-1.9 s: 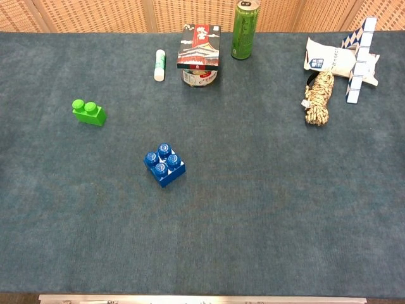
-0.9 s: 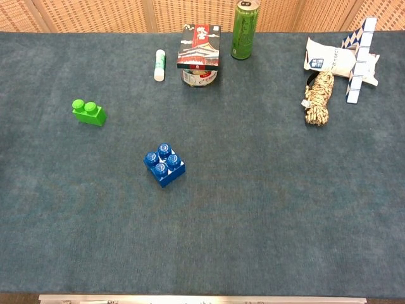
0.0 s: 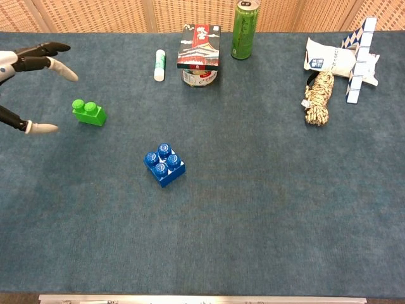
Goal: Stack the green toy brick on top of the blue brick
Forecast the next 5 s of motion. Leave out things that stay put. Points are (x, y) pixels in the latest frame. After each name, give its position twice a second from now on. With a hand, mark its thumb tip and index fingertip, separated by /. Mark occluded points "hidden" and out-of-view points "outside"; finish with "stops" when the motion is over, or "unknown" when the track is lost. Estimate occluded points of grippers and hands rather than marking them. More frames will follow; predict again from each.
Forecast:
green toy brick: (89, 113) (89, 113) (89, 113) (89, 113) (89, 113) (89, 113) (88, 114) (87, 114) (85, 115) (86, 121) (97, 139)
five-fingered robot hand: (57, 129)/(77, 79) (87, 122)/(108, 74) (86, 126)/(110, 84) (91, 120)/(111, 92) (93, 120)/(109, 97) (90, 123)/(103, 105) (88, 122)/(97, 106) (88, 121)/(94, 106) (87, 122)/(92, 106) (87, 130)/(94, 111) (96, 149)/(106, 129)

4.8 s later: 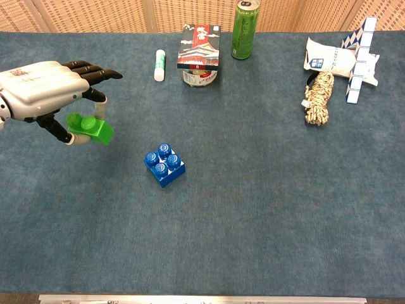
green toy brick: (90, 129) (108, 154) (125, 153) (139, 156) (149, 157) (151, 161) (153, 162) (153, 164) (153, 167) stops
five-fingered robot hand: (90, 139)/(99, 119) (105, 165)/(118, 145) (123, 164)/(135, 148) (135, 166)/(147, 150) (144, 166)/(156, 151) (147, 169)/(159, 155) (148, 170)/(161, 156) (150, 172)/(162, 159) (151, 175)/(163, 160) stops

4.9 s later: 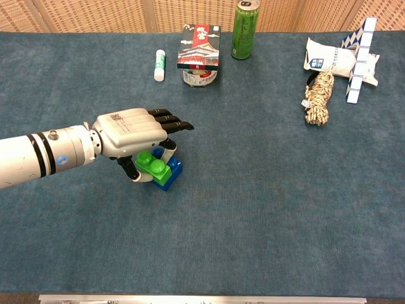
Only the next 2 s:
five-fingered robot hand: (153, 177)/(164, 162) (151, 177)/(166, 161) (130, 163)/(162, 130) (64, 145)/(89, 103) outside

